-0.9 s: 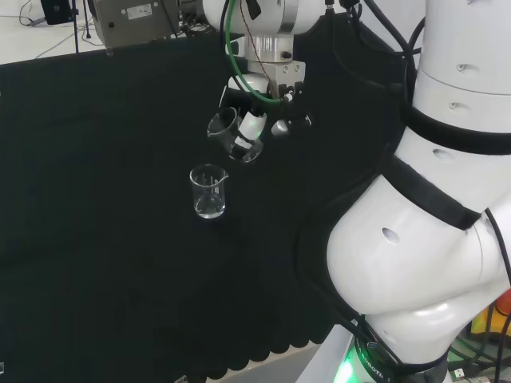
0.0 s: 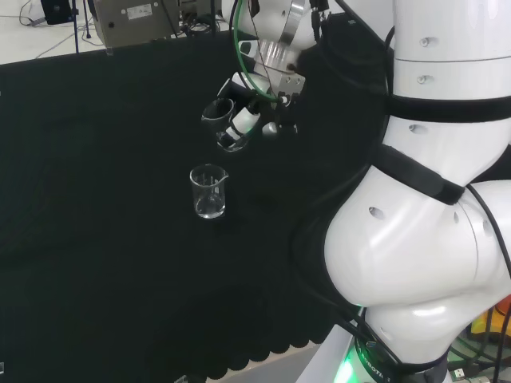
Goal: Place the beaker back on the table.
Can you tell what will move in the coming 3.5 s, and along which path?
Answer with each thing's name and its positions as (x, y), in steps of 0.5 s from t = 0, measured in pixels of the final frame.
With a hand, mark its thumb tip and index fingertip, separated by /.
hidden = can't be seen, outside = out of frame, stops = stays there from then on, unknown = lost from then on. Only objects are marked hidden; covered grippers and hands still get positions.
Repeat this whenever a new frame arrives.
clear glass beaker: (224, 125) (220, 133) (218, 136) (216, 137) (221, 136) (225, 137) stops
robot hand: (223, 143)/(217, 106) (218, 150)/(212, 115) (216, 152)/(210, 119) (216, 153)/(206, 120) (221, 151)/(206, 115) (224, 148)/(206, 112) (224, 139)/(210, 102) (226, 121)/(214, 79)

